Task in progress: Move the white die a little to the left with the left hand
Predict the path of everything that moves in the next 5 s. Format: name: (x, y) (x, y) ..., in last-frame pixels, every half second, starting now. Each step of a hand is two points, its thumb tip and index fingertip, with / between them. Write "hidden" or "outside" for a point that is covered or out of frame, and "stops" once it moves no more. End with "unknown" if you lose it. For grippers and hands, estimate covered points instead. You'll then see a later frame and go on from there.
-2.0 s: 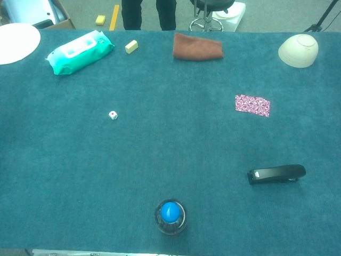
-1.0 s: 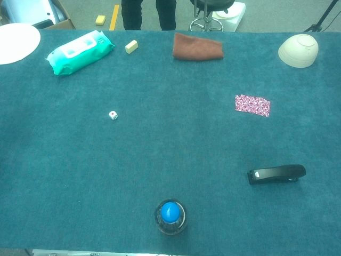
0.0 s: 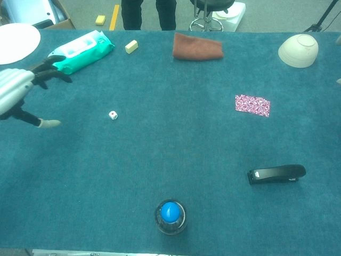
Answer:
left hand: (59, 123)/(71, 82) (85, 127)/(98, 97) (104, 128)/(116, 104) (111, 124)/(122, 103) (109, 122)/(120, 102) (108, 122)/(118, 103) (109, 123)/(120, 105) (108, 121)/(120, 104) (105, 122)/(117, 106) stops
right hand: (337, 81)/(337, 43) (337, 79)/(336, 42) (340, 77)/(340, 41) outside (339, 84)/(339, 47) (338, 87)/(338, 50) (338, 88)/(338, 52) (338, 90)/(338, 54) (337, 92)/(337, 57) (337, 93)/(337, 58) (338, 94)/(339, 59)

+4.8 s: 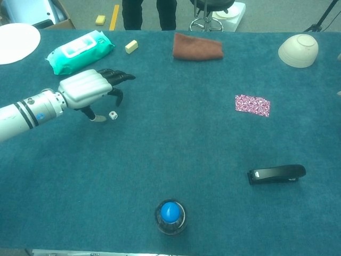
white die: (113, 115) (113, 115) (113, 115) (113, 115) (113, 115) (111, 113) (104, 98) (82, 73) (52, 70) (39, 76) (31, 62)
left hand: (105, 119)/(117, 106) (105, 120)/(116, 108) (109, 121)/(121, 109) (109, 119)/(118, 110) (110, 118)/(116, 111) (108, 116)/(114, 109) (102, 102)/(105, 94) (80, 78)/(81, 68) (53, 76)/(51, 65) (40, 81)/(37, 70) (31, 68)/(27, 52)
right hand: (338, 93)/(338, 59) (338, 94)/(339, 60) (340, 94)/(340, 60) outside outside outside outside outside (332, 69)/(340, 29) (333, 69)/(340, 29) (330, 71)/(338, 31)

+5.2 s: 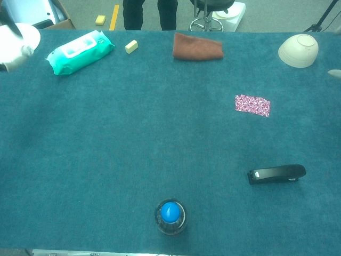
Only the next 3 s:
white die: (27, 51) (84, 108) (87, 121) stops
left hand: (27, 55)/(22, 37) (39, 74)/(41, 29) (37, 79)/(38, 39) (24, 79)/(25, 49) outside outside outside
right hand: (329, 72)/(336, 32) (332, 75)/(339, 37) (335, 78)/(340, 40) outside outside outside outside

